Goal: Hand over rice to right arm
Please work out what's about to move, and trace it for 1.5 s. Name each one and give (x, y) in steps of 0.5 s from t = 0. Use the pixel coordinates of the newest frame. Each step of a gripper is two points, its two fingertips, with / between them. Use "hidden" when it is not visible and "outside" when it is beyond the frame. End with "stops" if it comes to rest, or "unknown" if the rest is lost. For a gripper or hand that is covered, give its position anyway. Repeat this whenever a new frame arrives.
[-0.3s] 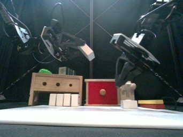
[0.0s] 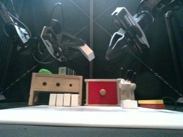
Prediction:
pale wooden rice block: (86, 52) (87, 49) (88, 43) (89, 41)
left gripper: (85, 43)/(81, 51) (84, 40)/(80, 49) (86, 33)/(81, 42) (86, 32)/(82, 41)
right gripper: (107, 58)/(108, 59) (97, 40)/(105, 52) (87, 40)/(96, 55) (85, 43)/(89, 53)

